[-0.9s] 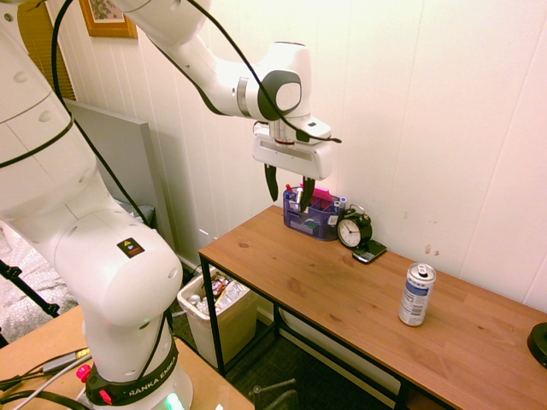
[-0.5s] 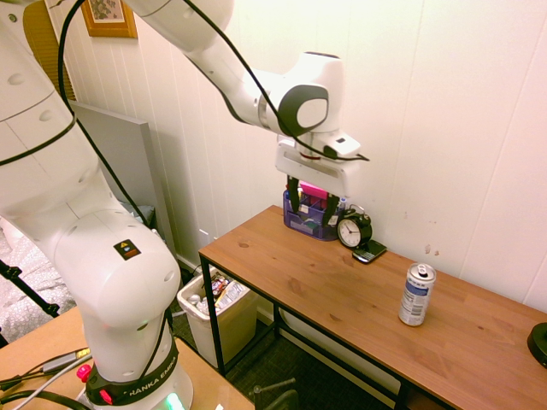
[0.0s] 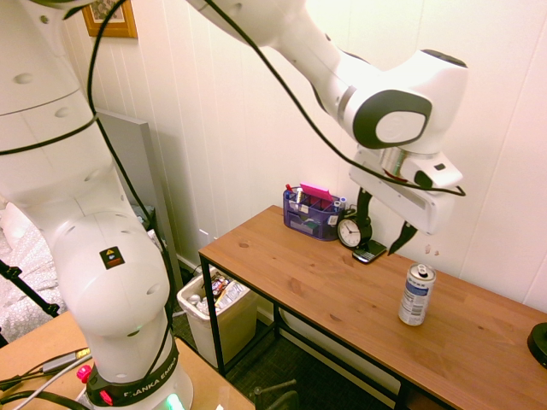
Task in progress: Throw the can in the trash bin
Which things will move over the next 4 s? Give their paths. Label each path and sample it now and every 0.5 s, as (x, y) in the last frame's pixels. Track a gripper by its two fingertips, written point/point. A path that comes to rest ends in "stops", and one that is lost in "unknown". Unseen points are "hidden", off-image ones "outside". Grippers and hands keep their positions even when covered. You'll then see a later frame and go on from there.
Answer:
silver and blue can: (416, 296) (416, 296) (416, 296) (414, 292) (413, 286) (360, 228) (256, 175) (237, 191) (217, 207)
gripper: (388, 252)/(359, 228) (425, 285)/(398, 258) (427, 298)/(401, 273) (427, 291)/(405, 270) (427, 287)/(410, 271) (370, 220)/(353, 211) (251, 162)/(239, 160) (211, 178)/(200, 175) (222, 198)/(212, 196)

